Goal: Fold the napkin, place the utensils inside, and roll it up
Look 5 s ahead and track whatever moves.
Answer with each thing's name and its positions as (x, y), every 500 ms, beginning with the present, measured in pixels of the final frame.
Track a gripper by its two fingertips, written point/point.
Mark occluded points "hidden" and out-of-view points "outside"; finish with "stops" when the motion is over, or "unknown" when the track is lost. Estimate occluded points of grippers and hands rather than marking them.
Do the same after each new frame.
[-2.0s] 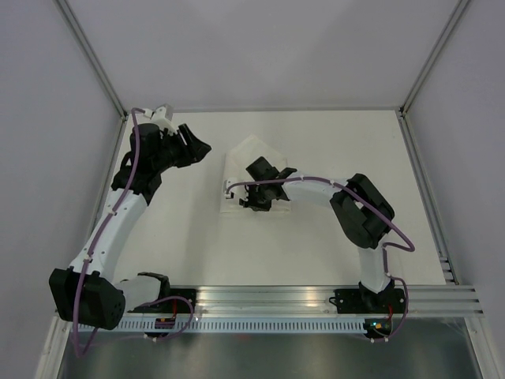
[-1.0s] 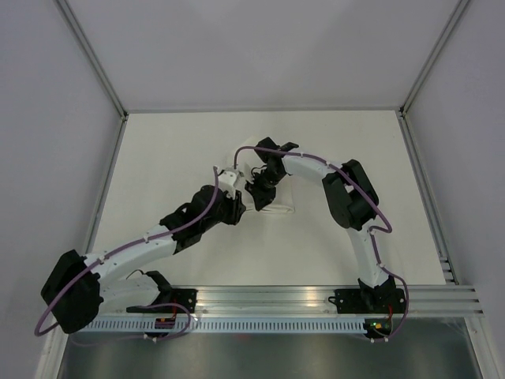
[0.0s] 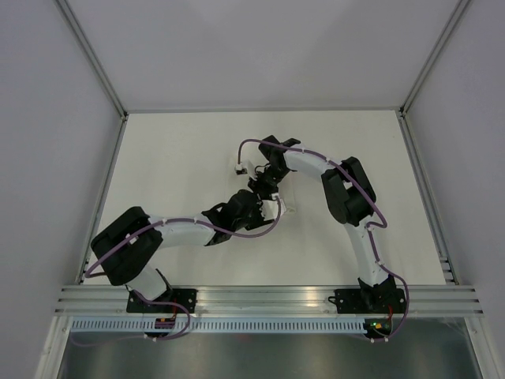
white cloth napkin: (261, 178) (264, 180) (267, 181) (270, 181) (274, 183) (278, 185) (281, 189) (280, 193) stops
robot's left gripper: (256, 200)/(261, 214) (256, 201)/(258, 216) (259, 201)/(261, 213) (264, 212)/(264, 212) (268, 213)/(268, 213) (273, 218)/(273, 218) (278, 221)/(278, 221) (279, 223)/(279, 223) (279, 226)/(279, 226) stops
robot's right gripper: (260, 209)/(260, 208) (264, 211)/(264, 210) (266, 212)/(266, 211) (268, 211)/(268, 210) (275, 211)/(278, 205) (288, 196)/(293, 190) (314, 180)/(320, 174) (303, 222)/(307, 206) (288, 231)/(289, 213) (284, 229)/(284, 213) (282, 228)/(281, 214)

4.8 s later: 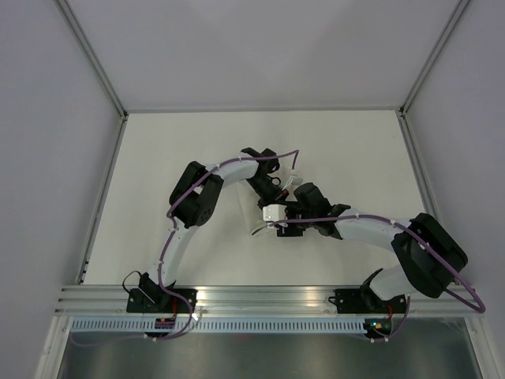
robot's left gripper: (279, 227)/(279, 227) (278, 227)/(278, 227) (279, 223)/(280, 223) (280, 203)/(283, 205) (245, 168)/(248, 169) (258, 191)/(262, 195) (278, 213)/(281, 221) (278, 217)/(281, 228) (281, 216)/(283, 224) (282, 219)/(283, 222) (283, 220)/(284, 223)
robot's right gripper: (282, 228)/(282, 212) (282, 226)/(281, 218) (284, 224)/(283, 220) (285, 223)/(284, 221) (284, 222)/(284, 221) (284, 221)/(284, 220) stops

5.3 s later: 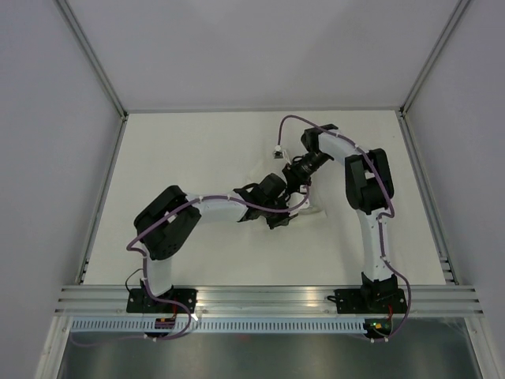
white cloth napkin: (285, 190) (289, 195) (288, 201) stops
robot's left gripper: (287, 222)/(287, 224) (288, 223)/(288, 225) (288, 228)/(289, 229) (287, 232)/(288, 233) (287, 233)/(288, 234) (280, 211)/(282, 214) (254, 180)/(258, 182) (272, 199)/(277, 205) (288, 221)/(291, 230) (285, 219)/(288, 230) (287, 225)/(288, 228)
robot's right gripper: (288, 202)/(290, 197) (314, 177)/(318, 173) (308, 225)/(311, 209) (295, 237)/(295, 222) (294, 232)/(294, 230) stops

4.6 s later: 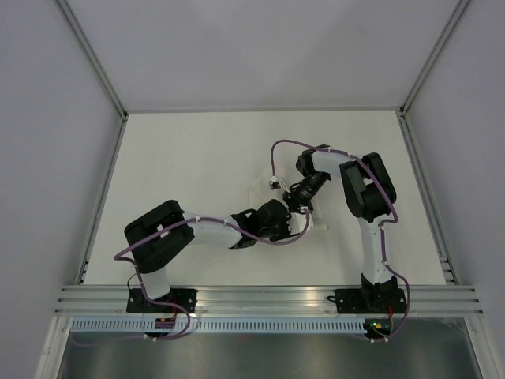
white cloth napkin: (286, 203) (286, 203) (286, 204) (284, 205) (280, 207) (277, 208) stops
robot's left gripper: (286, 221)/(288, 229) (288, 225)/(288, 228) (290, 229)/(290, 231) (287, 230)/(287, 231) (283, 231)/(283, 232) (282, 232)/(282, 232) (279, 226)/(280, 229) (265, 184)/(270, 188) (236, 143)/(242, 146) (267, 187)/(273, 196) (279, 227)/(281, 238)
robot's right gripper: (293, 229)/(293, 228) (293, 230)/(293, 228) (296, 218)/(297, 214) (311, 197)/(315, 187) (298, 236)/(298, 219) (288, 237)/(287, 223) (285, 230)/(284, 224) (282, 232)/(282, 228) (281, 230)/(281, 228) (281, 230)/(281, 229) (282, 232)/(282, 232)

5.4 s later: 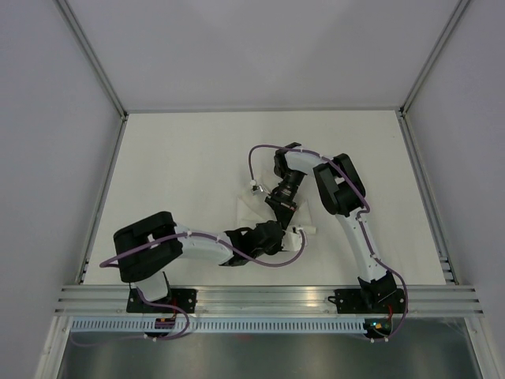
robot's left gripper: (274, 225)/(276, 237) (278, 228)/(278, 230) (281, 226)/(282, 228) (285, 226)/(285, 229) (283, 227)/(284, 229) (280, 231)/(280, 232) (279, 233)/(279, 234) (277, 229)/(278, 231) (275, 198)/(277, 202) (257, 154)/(261, 158) (271, 203)/(275, 209)
robot's right gripper: (282, 232)/(282, 232) (283, 232)/(283, 231) (285, 224)/(286, 222) (312, 188)/(313, 183) (313, 220)/(316, 204) (298, 231)/(299, 213) (294, 239)/(293, 224) (292, 231)/(291, 228) (289, 233)/(289, 230) stops

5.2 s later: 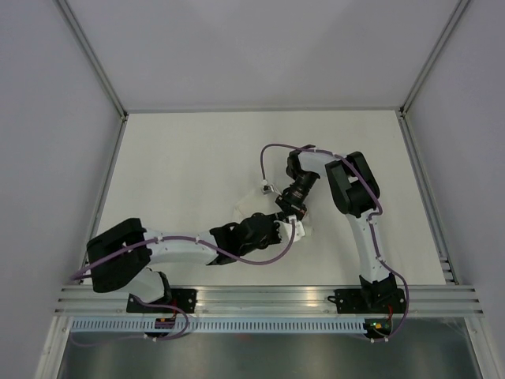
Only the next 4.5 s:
robot's left gripper: (279, 217)/(282, 226) (280, 226)/(282, 239) (282, 227)/(283, 233) (289, 229)/(289, 229) (292, 229)/(292, 229) (293, 228)/(293, 228) (288, 236)/(288, 236) (287, 240)/(287, 240) (286, 240)/(286, 240) (282, 223)/(283, 225)
robot's right gripper: (290, 233)/(290, 233) (291, 235)/(291, 235) (292, 235)/(292, 235) (296, 234)/(297, 231) (295, 203)/(299, 196) (324, 187)/(331, 178) (307, 230)/(310, 211) (299, 246)/(299, 227) (298, 243)/(298, 235) (297, 240)/(296, 236)

